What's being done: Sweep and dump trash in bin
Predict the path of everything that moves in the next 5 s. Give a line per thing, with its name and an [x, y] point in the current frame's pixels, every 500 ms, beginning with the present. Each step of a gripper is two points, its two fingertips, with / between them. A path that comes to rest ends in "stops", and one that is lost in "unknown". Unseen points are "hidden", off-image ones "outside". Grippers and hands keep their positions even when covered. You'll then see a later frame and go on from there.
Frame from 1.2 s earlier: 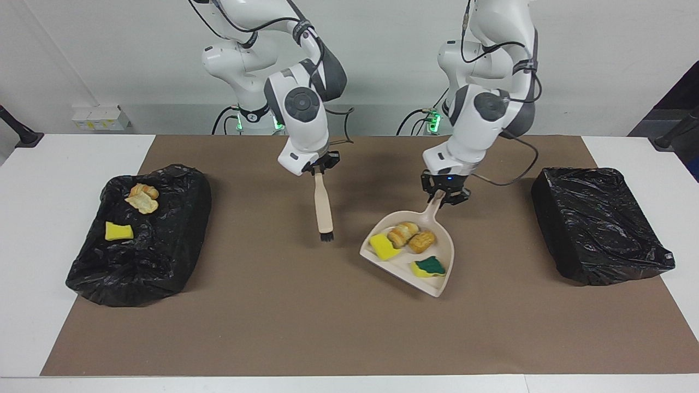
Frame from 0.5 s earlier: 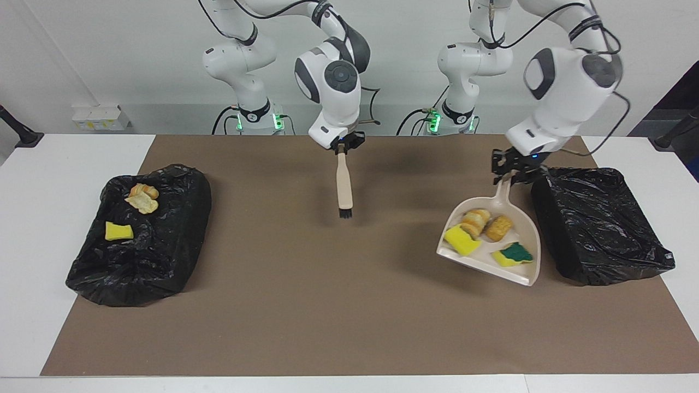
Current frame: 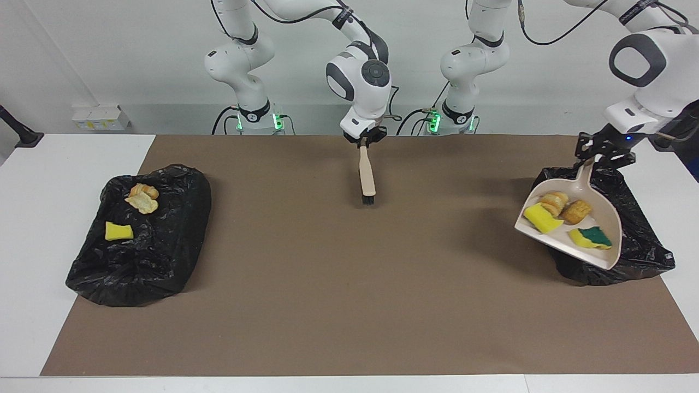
beige dustpan: [571, 218] [595, 204] [636, 185] [648, 180] [647, 178] [593, 200] [508, 226] [437, 242] [381, 257] [376, 256] [363, 251]
yellow sponge: [542, 218] [564, 204] [566, 193] [565, 191] [567, 192] hidden [568, 192] stops
green and yellow sponge: [591, 237] [614, 223] [639, 207] [641, 209] [616, 231] hidden [611, 236] stops
striped croissant: [553, 203] [579, 191] [593, 184] [588, 186] [592, 190] hidden [593, 191] stops
brown bread roll: [577, 211] [600, 199] [594, 206] [594, 213] [594, 212] hidden [594, 212] stops
robot's left gripper: [602, 159]/[614, 164] [656, 138]/[668, 143] [686, 130]/[698, 136] outside outside [633, 148]/[646, 154] [514, 169]/[526, 173] [412, 193]/[423, 194] [368, 210]/[378, 210] [360, 206]/[369, 207] [354, 208]/[371, 209]
robot's right gripper: [360, 147]/[367, 147] [356, 145]/[379, 144] [340, 133]/[370, 133] [305, 131]/[339, 128] [245, 143]/[283, 138] [195, 148]/[236, 145] [166, 140]/[207, 141] stops

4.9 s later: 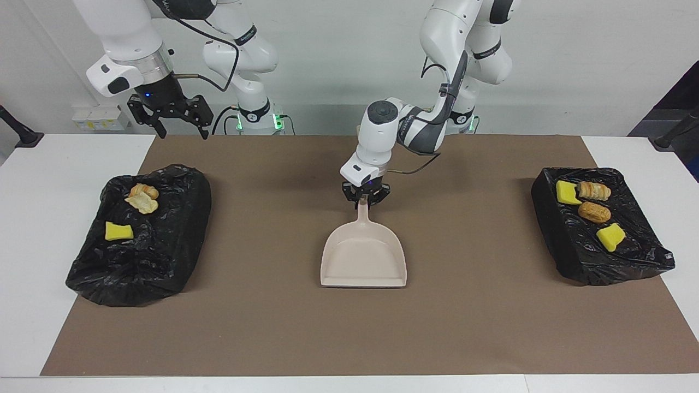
robot's left gripper: [355, 208]/[368, 208] [377, 207]/[407, 205] [435, 189]/[466, 188] [482, 180]/[512, 179] [534, 171]/[564, 172] [566, 150]/[601, 150] [560, 117]/[598, 119] [539, 118]/[577, 119] stops

